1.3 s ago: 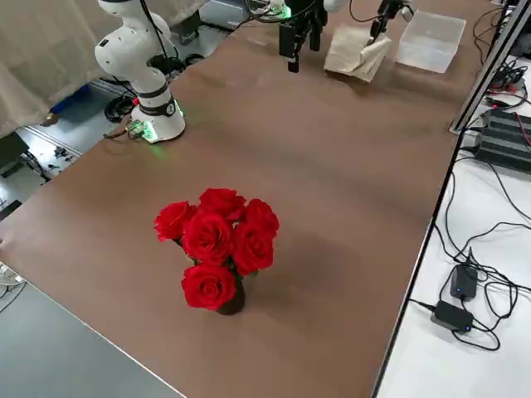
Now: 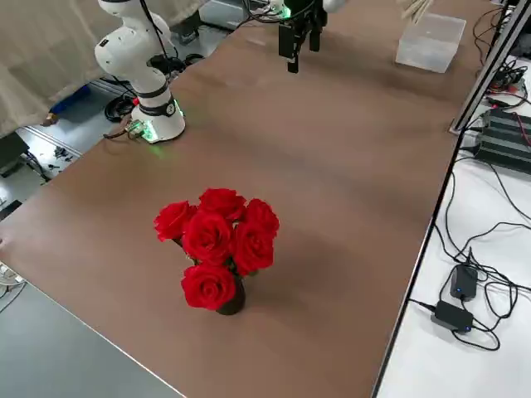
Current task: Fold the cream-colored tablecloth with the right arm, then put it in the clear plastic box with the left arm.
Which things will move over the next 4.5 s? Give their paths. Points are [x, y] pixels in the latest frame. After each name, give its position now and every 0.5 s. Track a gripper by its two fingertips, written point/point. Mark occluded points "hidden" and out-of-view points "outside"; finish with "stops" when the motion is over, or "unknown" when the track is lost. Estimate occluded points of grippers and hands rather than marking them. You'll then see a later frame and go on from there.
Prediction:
cream-colored tablecloth: [417, 2] [417, 10] [420, 16] [424, 22] [426, 29] [430, 36] [434, 43] stops
robot's left gripper: outside [424, 0]/[427, 1] [428, 10]/[431, 10] [431, 18]/[434, 18] [436, 23]/[440, 23] [434, 24]/[448, 23] [443, 1]/outside outside outside outside

